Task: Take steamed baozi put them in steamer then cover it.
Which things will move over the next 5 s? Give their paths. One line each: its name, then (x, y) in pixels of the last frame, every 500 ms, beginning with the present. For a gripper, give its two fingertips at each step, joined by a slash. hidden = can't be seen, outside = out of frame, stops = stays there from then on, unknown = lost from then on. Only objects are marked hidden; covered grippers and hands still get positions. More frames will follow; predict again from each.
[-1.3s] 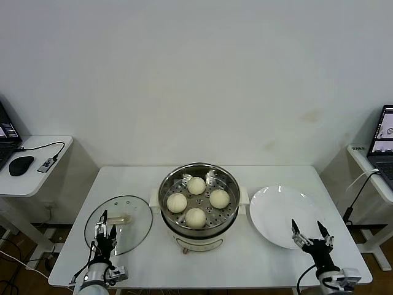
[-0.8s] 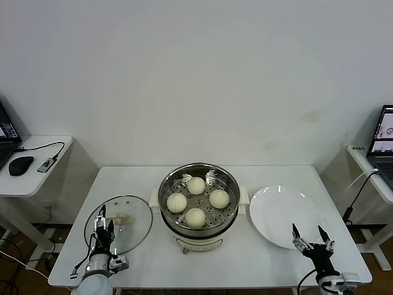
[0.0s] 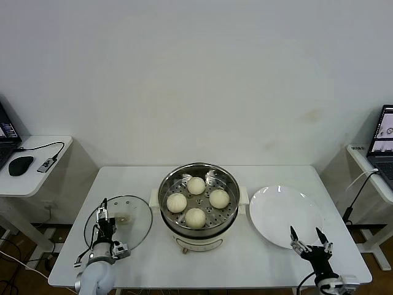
glass lid with cream handle: (119, 226) (119, 226) (118, 225) (114, 224) (103, 221) (90, 216) (114, 205) (154, 194) (189, 191) (202, 193) (200, 195)
robot's left gripper: (108, 198)/(116, 212) (109, 202)/(115, 213) (111, 209)/(112, 211) (107, 206)/(108, 208) (92, 206)/(93, 208) (78, 195)/(79, 197) (100, 181)/(101, 183) (141, 169)/(142, 171) (182, 164)/(183, 165) (197, 166)/(198, 167) (194, 170)/(194, 172)
robot's right gripper: (316, 229)/(292, 227) (315, 228)/(291, 226) (314, 230)/(290, 229) (314, 229)/(290, 228) (316, 223)/(292, 221) (315, 223)/(291, 221) (314, 231)/(289, 228) (318, 234)/(293, 231) (322, 238)/(297, 234) stops

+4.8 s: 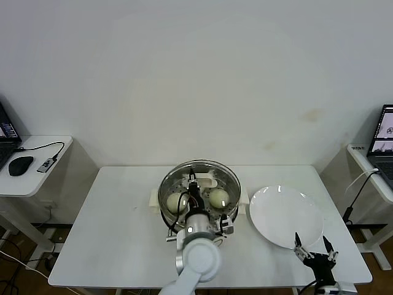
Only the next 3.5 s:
robot's left gripper: (195, 168)/(196, 170) (193, 171)/(193, 172) (193, 172)/(194, 174) (192, 174)/(193, 176) (189, 171)/(193, 183) (186, 173)/(195, 192) (151, 168)/(172, 185) (118, 209)/(145, 217)
robot's right gripper: (323, 238)/(297, 234) (322, 237)/(296, 233) (322, 238)/(297, 234) (323, 237)/(297, 233) (322, 237)/(297, 233) (321, 236)/(295, 233) (309, 229)/(283, 228) (290, 231)/(265, 232)

